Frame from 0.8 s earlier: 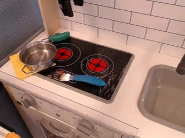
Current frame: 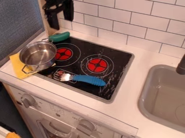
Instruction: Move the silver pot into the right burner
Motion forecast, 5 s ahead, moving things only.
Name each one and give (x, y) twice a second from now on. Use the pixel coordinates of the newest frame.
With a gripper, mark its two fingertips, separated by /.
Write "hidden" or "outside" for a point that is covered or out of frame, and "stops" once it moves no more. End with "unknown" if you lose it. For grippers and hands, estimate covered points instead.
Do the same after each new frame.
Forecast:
silver pot: (38, 57) (38, 57) (38, 57) (40, 57) (42, 58) (42, 54) (59, 47) (88, 42) (109, 48) (117, 52) (118, 52)
black robot gripper: (56, 29)/(69, 20) (53, 46)/(68, 38) (51, 56)/(67, 49) (55, 55)/(62, 52) (57, 54)/(61, 52) (56, 48)/(59, 46) (72, 40)/(76, 39) (102, 35)/(105, 34) (124, 44)/(128, 43) (129, 52)/(137, 50) (125, 56)/(139, 54)

